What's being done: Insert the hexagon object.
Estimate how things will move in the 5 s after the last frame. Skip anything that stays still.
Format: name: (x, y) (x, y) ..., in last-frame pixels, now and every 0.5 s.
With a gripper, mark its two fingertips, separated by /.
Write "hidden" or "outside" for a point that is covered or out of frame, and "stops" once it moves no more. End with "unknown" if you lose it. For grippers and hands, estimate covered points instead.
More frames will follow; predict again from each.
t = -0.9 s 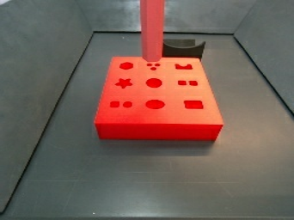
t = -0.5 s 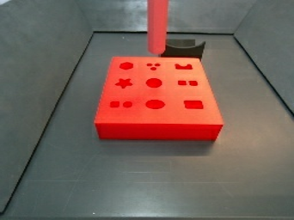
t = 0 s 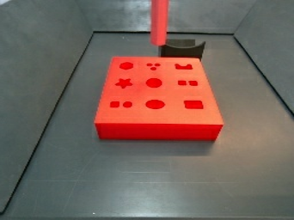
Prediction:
red hexagonal peg: (160, 1) (155, 1) (140, 6) (120, 7) (120, 14) (122, 20) (126, 27) (123, 32) (124, 32) (125, 34) (126, 37)
gripper: outside outside outside outside outside outside/(109, 2) (132, 6)/(114, 9) (130, 14)/(112, 16) (130, 14)/(113, 16) stops

